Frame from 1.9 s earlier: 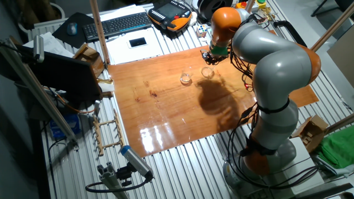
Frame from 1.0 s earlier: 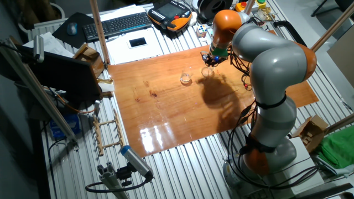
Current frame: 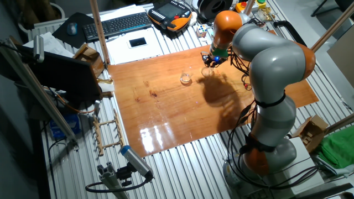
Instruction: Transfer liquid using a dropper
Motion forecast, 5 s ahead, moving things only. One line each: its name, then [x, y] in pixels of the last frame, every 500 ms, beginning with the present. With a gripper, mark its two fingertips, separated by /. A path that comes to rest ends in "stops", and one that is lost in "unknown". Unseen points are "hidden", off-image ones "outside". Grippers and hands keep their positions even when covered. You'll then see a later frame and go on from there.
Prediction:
clear dropper with red bulb: [209, 68] [209, 69] [209, 69] [210, 68] [210, 65] [208, 64] [206, 64] [203, 64] [199, 65] [197, 67] [197, 68]
gripper: [207, 66]/[211, 66] [208, 66]/[212, 67] [209, 67]/[211, 67] [210, 66]/[210, 66] [211, 63]/[211, 63] [210, 61]/[210, 61] [208, 61]/[208, 61] [205, 61]/[206, 61] [202, 63]/[202, 63] [198, 65]/[199, 65] [198, 65]/[198, 65]

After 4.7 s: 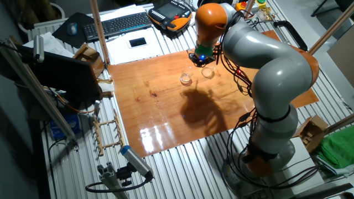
clear dropper with red bulb: [197, 67] [196, 68] [195, 68] [191, 70] [188, 71] [187, 73] [186, 74] stops
gripper: [198, 66]/[198, 66] [198, 65]/[198, 65] [196, 65]/[196, 65] [191, 67]/[191, 67] [188, 69]/[189, 69] [187, 71]/[187, 71] stops

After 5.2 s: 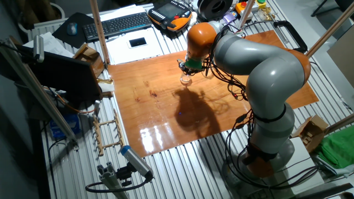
gripper: [187, 73]/[188, 73] [187, 73]/[188, 73] [187, 73]/[188, 74] [187, 73]/[188, 74] [187, 73]/[188, 74] [186, 73]/[189, 74] [186, 74]/[189, 74] [186, 74]/[189, 74] [186, 73]/[190, 74] [190, 71]/[194, 72] [199, 69]/[199, 69]

